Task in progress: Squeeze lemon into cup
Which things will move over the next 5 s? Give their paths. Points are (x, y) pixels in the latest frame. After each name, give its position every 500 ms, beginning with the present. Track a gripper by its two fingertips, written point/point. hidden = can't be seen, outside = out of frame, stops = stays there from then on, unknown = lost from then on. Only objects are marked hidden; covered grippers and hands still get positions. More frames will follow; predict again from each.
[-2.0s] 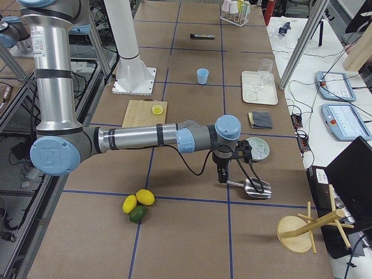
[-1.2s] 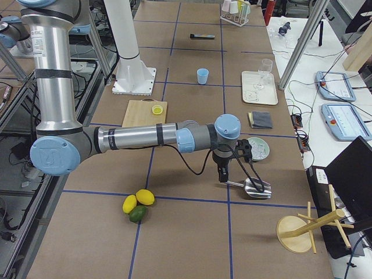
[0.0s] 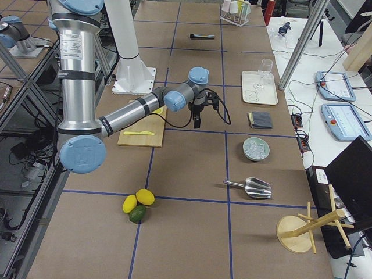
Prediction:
robot's right gripper: (193, 114)/(195, 127) (173, 103)/(174, 115) (159, 104)/(163, 114) (156, 104)/(159, 114) (156, 104)/(157, 114) (157, 104)/(157, 114) (157, 105)/(157, 115) (157, 106)/(157, 116) (157, 108)/(157, 115) (158, 107)/(158, 114) (158, 105)/(158, 112)

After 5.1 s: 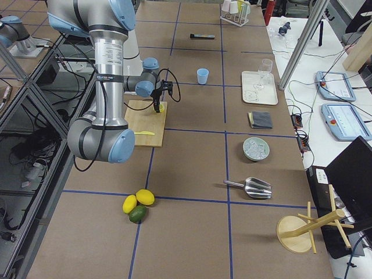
yellow lemon slice: (160, 108) (162, 106) (164, 103) (169, 97) (173, 91) (180, 84) (191, 74) (203, 65) (205, 65) (205, 68) hidden
robot's right gripper: (158, 105)/(158, 112) (160, 104)/(160, 109) (161, 103)/(161, 108) (163, 101)/(162, 107) (167, 96)/(167, 101) (177, 80)/(176, 85) (191, 70)/(190, 74) (202, 62)/(201, 66) (204, 64)/(203, 68) (203, 66)/(202, 70) (203, 66)/(202, 72)

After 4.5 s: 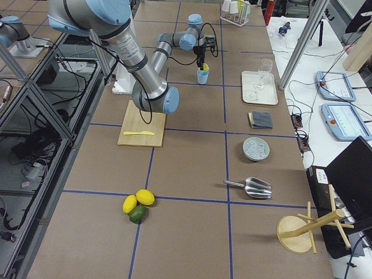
metal muddler with black tip: (202, 37) (202, 37) (202, 37) (202, 37) (202, 37) (202, 37) (203, 37) (204, 36) (205, 36) (207, 38) (209, 44)
robot's left gripper: outside outside outside (209, 1)/(208, 5) (208, 19)/(208, 24) (208, 30)/(207, 35) (207, 35)/(206, 38) (208, 36)/(207, 37) (212, 31)/(212, 32) (213, 39)/(212, 40) (215, 41)/(214, 43)
robot's right gripper: (203, 66)/(202, 70) (203, 66)/(202, 72) (203, 63)/(201, 72) (203, 65)/(201, 75) (199, 80)/(198, 91) (197, 88)/(196, 99) (197, 88)/(196, 99) (197, 88)/(197, 99) (199, 88)/(197, 99) (199, 92)/(198, 103) (200, 95)/(198, 106)

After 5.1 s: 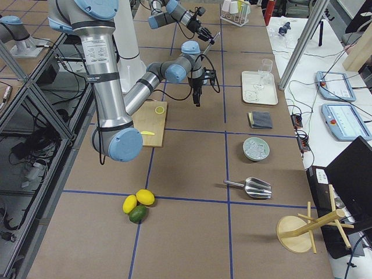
metal muddler with black tip: (210, 45) (210, 50) (210, 55) (209, 59) (209, 63) (210, 60) (212, 53) (213, 46) (211, 42) (208, 39) (204, 35)
robot's left gripper: (215, 42)/(214, 44) (215, 48)/(214, 50) (215, 53)/(214, 55) (214, 59)/(213, 62) (213, 62)/(212, 64) (213, 55)/(211, 58) (216, 46)/(214, 48) (220, 42)/(218, 44) (223, 35)/(221, 38) (217, 32)/(216, 34) (209, 34)/(209, 36)

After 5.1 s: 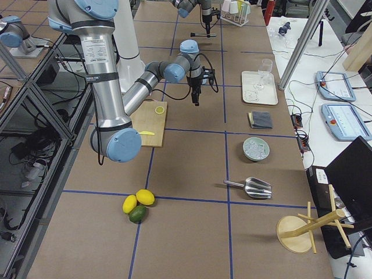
robot's left gripper: (208, 35)/(208, 37) (207, 38)/(208, 39) (208, 38)/(208, 40) (208, 39)/(208, 41) (209, 40)/(208, 42) (209, 36)/(208, 42) (217, 22)/(215, 29) (221, 0)/(217, 6) outside outside outside
robot's right gripper: (199, 94)/(197, 105) (199, 94)/(197, 105) (199, 94)/(197, 105) (199, 94)/(197, 105) (199, 94)/(197, 105) (199, 94)/(197, 105) (198, 98)/(197, 109) (206, 116)/(207, 129) (217, 154)/(220, 173) (214, 173)/(217, 193) (212, 174)/(216, 193)

